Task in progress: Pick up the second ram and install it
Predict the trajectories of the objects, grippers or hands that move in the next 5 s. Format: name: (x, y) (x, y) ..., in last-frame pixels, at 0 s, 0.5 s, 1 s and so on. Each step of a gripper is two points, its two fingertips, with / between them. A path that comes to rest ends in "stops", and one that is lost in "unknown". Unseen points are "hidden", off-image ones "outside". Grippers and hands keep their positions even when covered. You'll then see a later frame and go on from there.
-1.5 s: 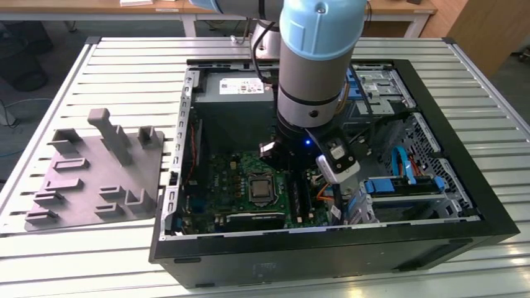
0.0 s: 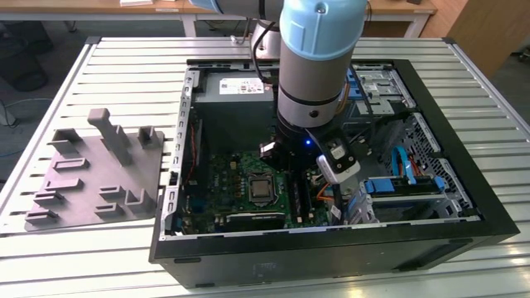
gripper: (300, 178)/(298, 178) (300, 179)/(297, 179) (299, 179)/(297, 179) (299, 179)/(297, 179) (299, 179)/(297, 179) (299, 182)/(297, 182) (299, 182)/(297, 182) (301, 181)/(295, 182) (302, 175)/(296, 176) (301, 166)/(299, 166) (301, 162)/(301, 162)

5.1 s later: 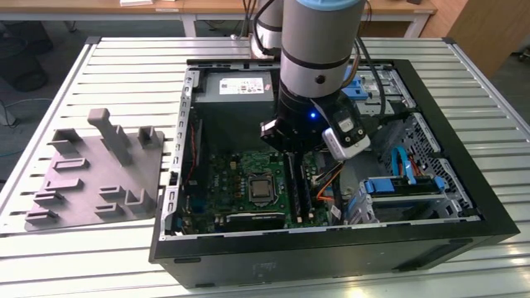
gripper: (301, 162)/(301, 162) (301, 162)/(301, 162) (301, 162)/(301, 162) (300, 161)/(299, 161) (297, 155)/(297, 155) (296, 153)/(296, 153) (295, 155)/(295, 155) (295, 157)/(295, 157) stops

